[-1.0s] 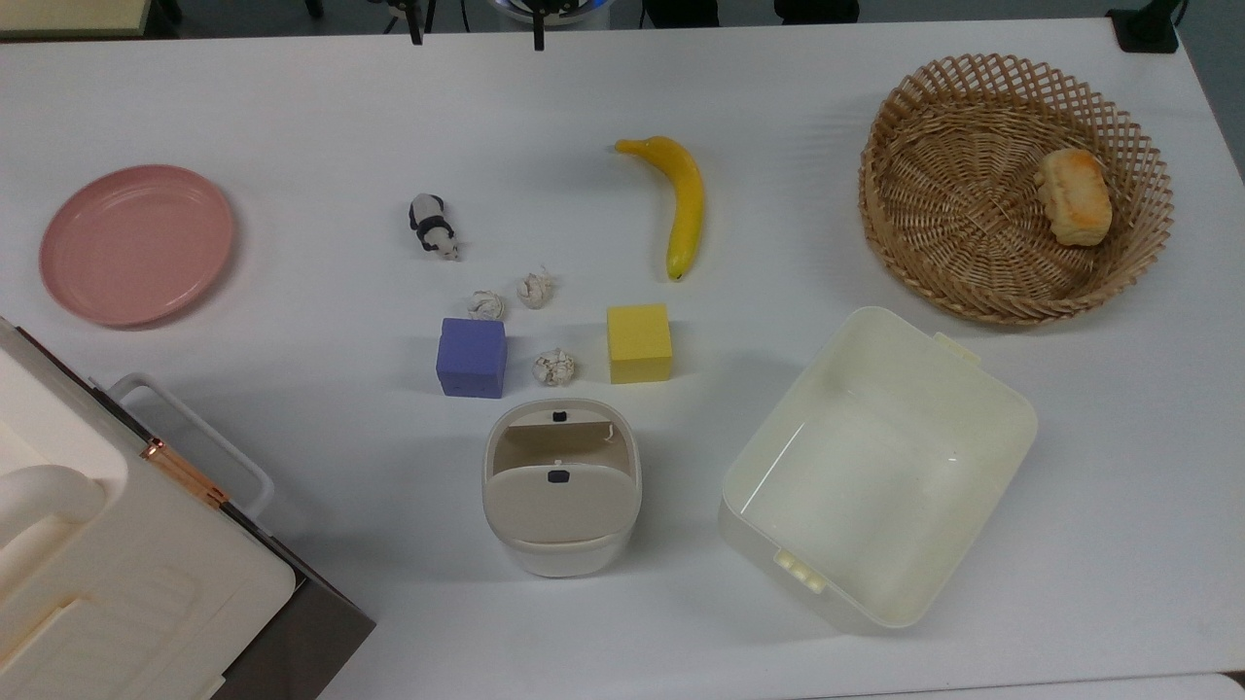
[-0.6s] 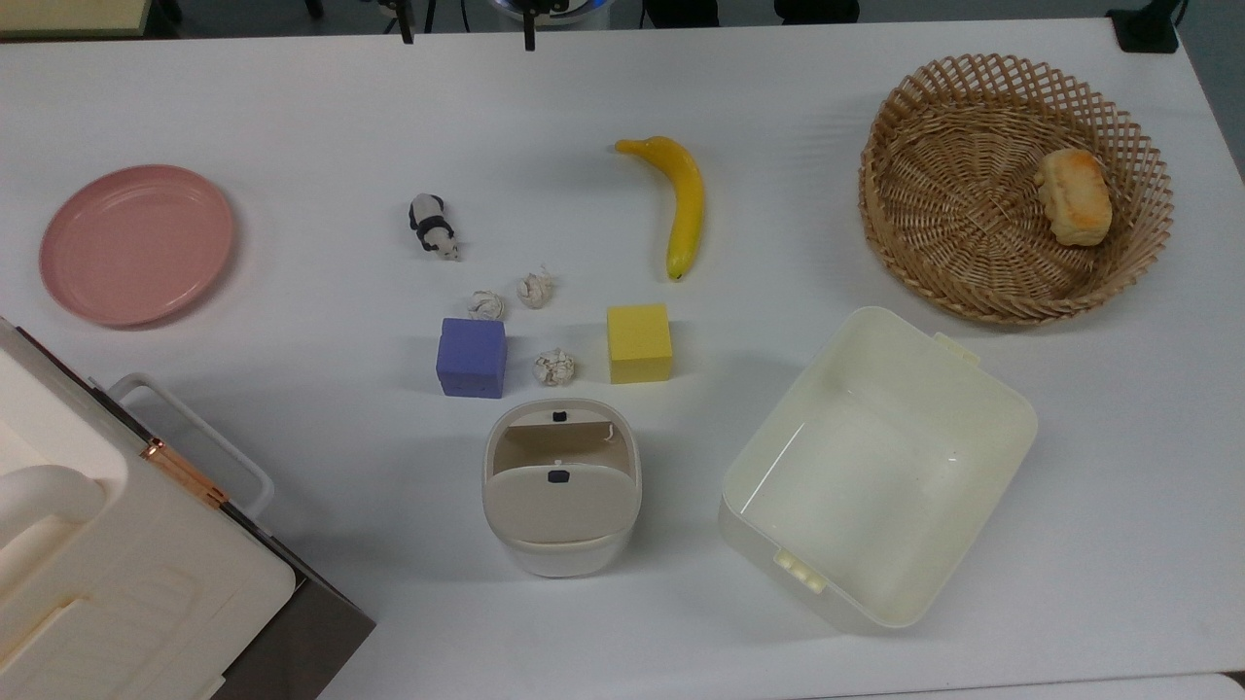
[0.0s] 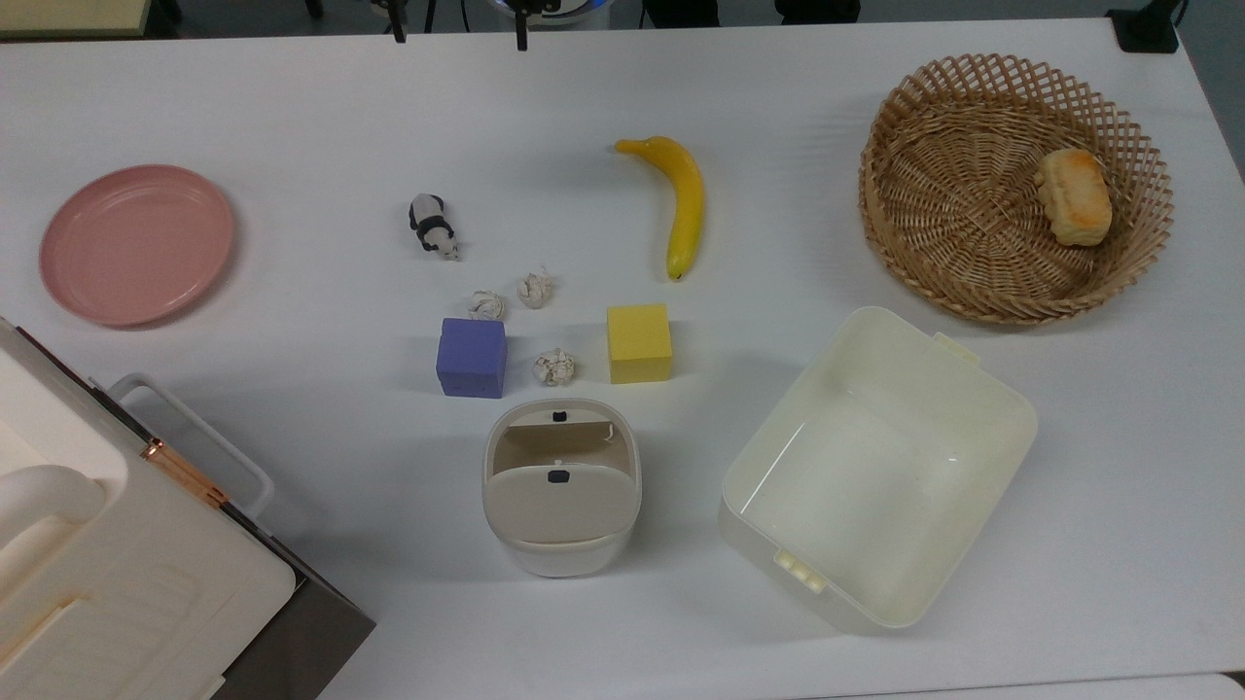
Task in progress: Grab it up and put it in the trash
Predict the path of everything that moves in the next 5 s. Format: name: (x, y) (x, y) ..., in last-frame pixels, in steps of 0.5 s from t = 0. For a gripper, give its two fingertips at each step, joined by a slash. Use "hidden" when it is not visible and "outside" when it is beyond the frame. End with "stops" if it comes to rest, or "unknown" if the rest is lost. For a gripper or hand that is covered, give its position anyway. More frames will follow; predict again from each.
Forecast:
gripper: (407, 37)/(516, 43) (406, 37)/(515, 43) (406, 37)/(515, 43) (406, 37)/(515, 43) (406, 37)/(515, 43) (410, 51)/(518, 57) (415, 89)/(521, 94) (420, 122)/(524, 126) (441, 218)/(536, 221) (466, 277)/(553, 278) (484, 308)/(558, 310)

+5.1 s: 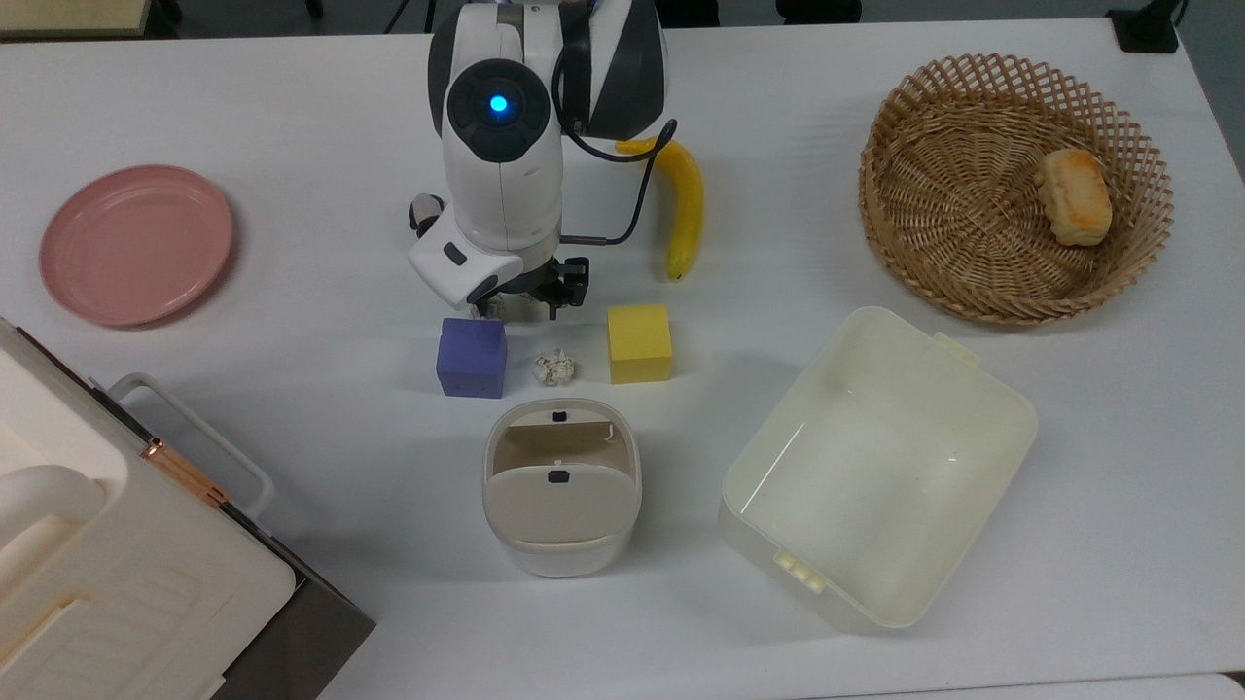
crumpled white paper ball: (486, 305) (486, 305) (486, 305) (486, 305) (487, 305) (475, 303) (468, 340) (501, 401) (536, 439) (565, 459) hidden
gripper: (487, 309)/(554, 311) (473, 308)/(537, 312) (462, 303)/(529, 307) (473, 306)/(509, 308) (478, 299)/(502, 300) (464, 301)/(491, 303) (450, 332)/(480, 335) (482, 407)/(517, 407) (524, 442)/(567, 441) (526, 440)/(613, 436) (519, 410)/(614, 406)

